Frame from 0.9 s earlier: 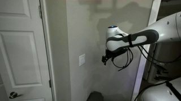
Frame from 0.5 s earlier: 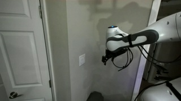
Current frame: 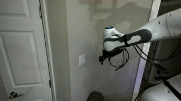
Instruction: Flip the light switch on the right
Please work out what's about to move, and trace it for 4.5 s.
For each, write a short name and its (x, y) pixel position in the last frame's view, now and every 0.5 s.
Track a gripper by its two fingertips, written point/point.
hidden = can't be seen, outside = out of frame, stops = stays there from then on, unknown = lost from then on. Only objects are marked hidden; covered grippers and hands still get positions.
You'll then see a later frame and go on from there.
gripper: (109, 61)/(102, 64) (97, 62)/(93, 64) (92, 61)/(91, 62) (88, 58)/(88, 58) (86, 59)/(86, 59) (85, 59)/(85, 59) (85, 59)/(85, 59) (85, 57)/(85, 57) (87, 56)/(87, 56) (89, 57)/(89, 57)

